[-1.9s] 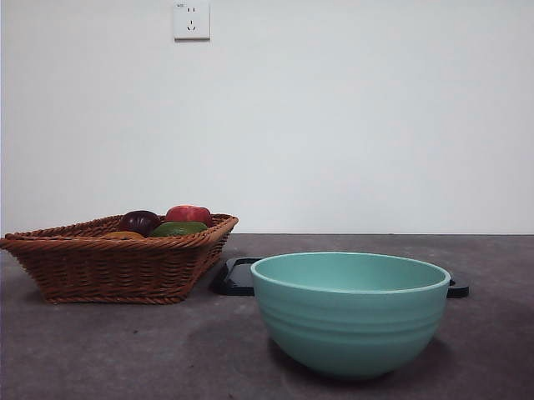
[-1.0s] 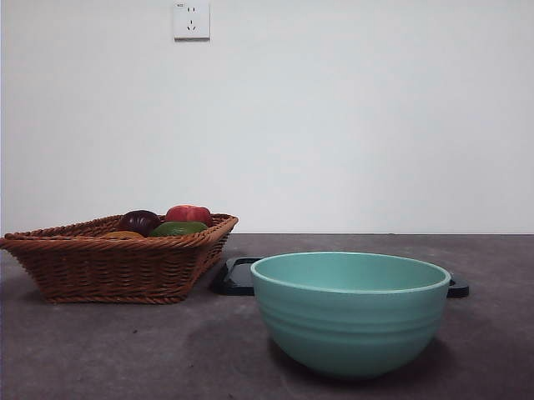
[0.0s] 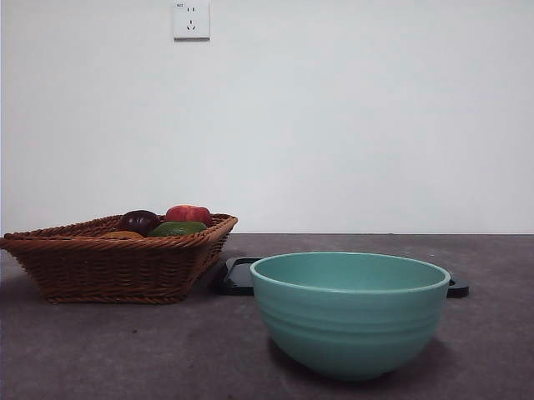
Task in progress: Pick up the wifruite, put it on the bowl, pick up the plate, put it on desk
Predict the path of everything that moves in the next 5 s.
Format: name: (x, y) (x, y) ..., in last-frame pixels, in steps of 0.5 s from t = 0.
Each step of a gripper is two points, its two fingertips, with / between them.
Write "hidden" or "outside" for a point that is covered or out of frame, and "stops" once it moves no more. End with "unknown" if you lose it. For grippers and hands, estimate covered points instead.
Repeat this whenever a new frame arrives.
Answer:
orange fruit: (121, 252) (121, 252) (121, 252) (121, 252) (121, 252) (121, 252) (121, 252) (120, 252) (109, 209) (138, 134) (259, 136)
left gripper: outside outside outside outside (0, 71)/(18, 31) (38, 111)/(95, 78) (72, 195)/(149, 174) (88, 267)/(153, 259) (88, 221)/(143, 218) (110, 144)/(184, 147) (226, 160)/(314, 148)

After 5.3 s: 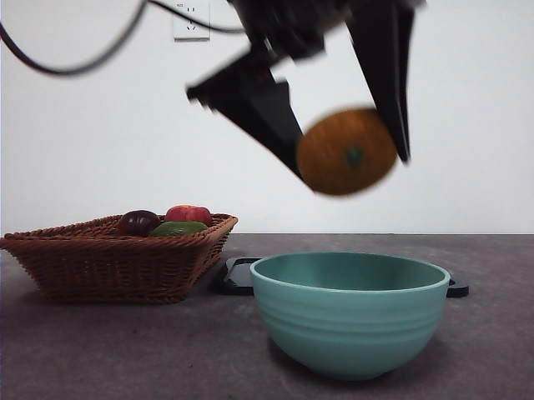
orange fruit: (347, 152) (342, 275) (338, 288) (341, 300) (346, 310) stops
left gripper: (312, 188)/(407, 162) (306, 303)/(395, 301) (303, 314)/(389, 315) (298, 283)/(398, 280) (292, 230)/(414, 220) outside outside outside outside outside outside
right gripper: outside outside outside outside outside outside outside outside (434, 68)/(530, 102) (392, 183)/(499, 190) (383, 261)/(486, 246)

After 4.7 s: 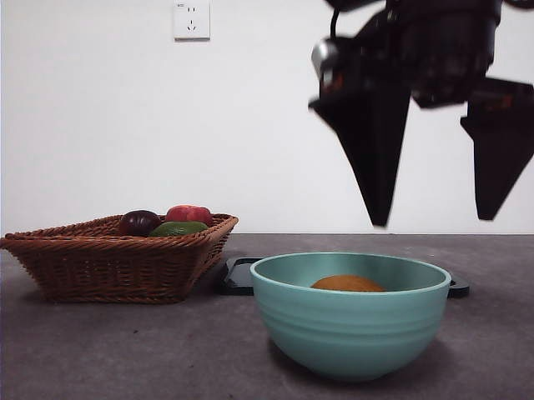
orange fruit: (346, 310) (343, 310) (326, 311) (313, 261) hidden hidden hidden hidden hidden hidden hidden
teal bowl: (350, 313) (350, 313) (349, 313) (331, 263) (326, 220) (322, 234) (319, 252) stops
right gripper: (380, 226)/(486, 220) (385, 277)/(473, 262) (390, 301)/(406, 299) (382, 248)/(392, 247) (376, 209)/(384, 209) (365, 231)/(372, 231) (376, 149)/(428, 156) outside outside outside outside

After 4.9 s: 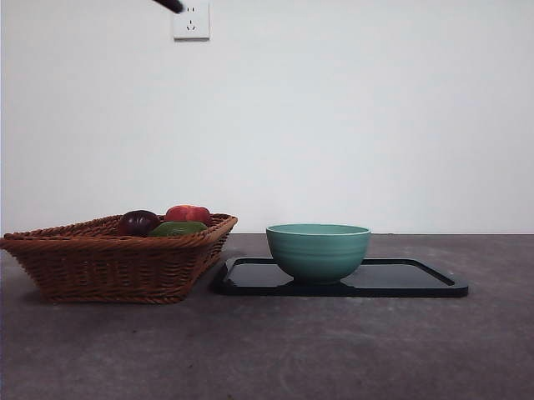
orange fruit: hidden hidden hidden hidden hidden hidden (321, 228) (320, 164) (301, 86) (144, 76) (97, 151)
left gripper: (182, 12)/(279, 0) (240, 83)/(347, 37) (265, 166)/(353, 144) (280, 216)/(358, 202) (281, 240)/(358, 232) (291, 251)/(348, 248) (297, 235)/(346, 234) (297, 169)/(347, 166) (277, 91)/(332, 88) (118, 72)/(179, 85) (72, 152)/(133, 159)

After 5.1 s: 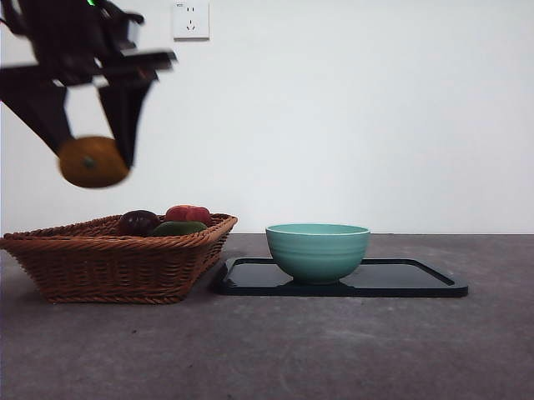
orange fruit: (93, 162) (111, 218) (124, 253) stops
teal bowl: (319, 252) (319, 252) (319, 252) (319, 252) (319, 252) (319, 252) (319, 252) (319, 252) (319, 252) (322, 252) (332, 217)
left gripper: (69, 163)/(130, 169) (90, 223)/(143, 225) (98, 228)/(160, 224) (89, 173)/(173, 162) outside outside outside outside outside outside outside
right gripper: outside outside outside outside outside outside outside (347, 107)/(437, 138) (323, 206)/(399, 219) (346, 229)/(384, 236) (374, 213)/(383, 215)

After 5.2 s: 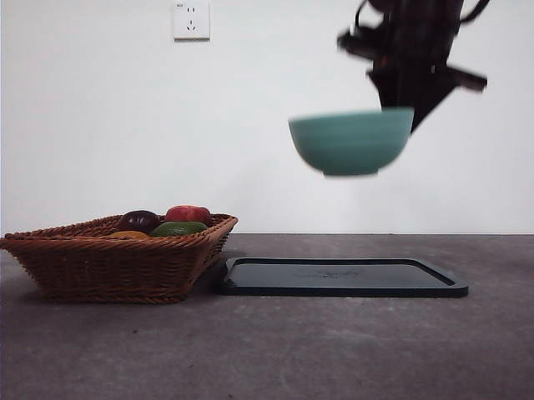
teal bowl: (351, 141) (375, 173) (340, 277) (348, 311) (358, 317) stops
right gripper: (397, 135)/(407, 137) (435, 165)/(448, 166) (402, 277)/(414, 279) (394, 303)/(443, 308) (399, 196)/(502, 215) (431, 41)/(532, 71) outside outside outside outside outside

